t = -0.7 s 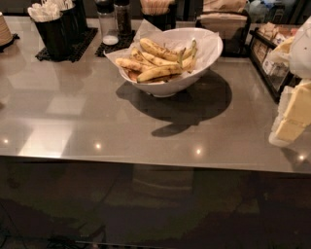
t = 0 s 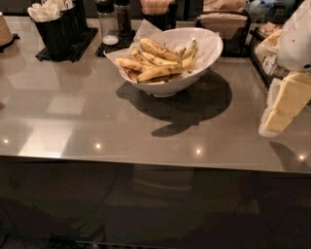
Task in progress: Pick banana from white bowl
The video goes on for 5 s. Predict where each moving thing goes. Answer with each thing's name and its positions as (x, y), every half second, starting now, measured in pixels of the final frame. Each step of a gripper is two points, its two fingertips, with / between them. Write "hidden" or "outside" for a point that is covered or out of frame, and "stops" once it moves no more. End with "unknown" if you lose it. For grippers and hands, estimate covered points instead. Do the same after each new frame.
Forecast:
robot gripper with yellow fingers: (266, 132)/(257, 51) (250, 125)/(239, 46) (235, 117)/(221, 41) (227, 118)/(214, 45) (215, 117)/(201, 49) (200, 115)/(184, 52) (185, 113)/(168, 55) (168, 109)/(153, 55) (161, 100)/(153, 66) (155, 88)/(151, 68) (153, 83)/(150, 64)

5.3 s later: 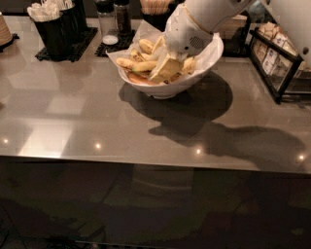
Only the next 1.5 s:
spotted yellow banana: (155, 65) (152, 49) (157, 38) (182, 43)
robot gripper with yellow fingers: (152, 79)/(150, 61) (149, 62)/(147, 44) (153, 52)/(151, 34) (176, 54)/(177, 35)

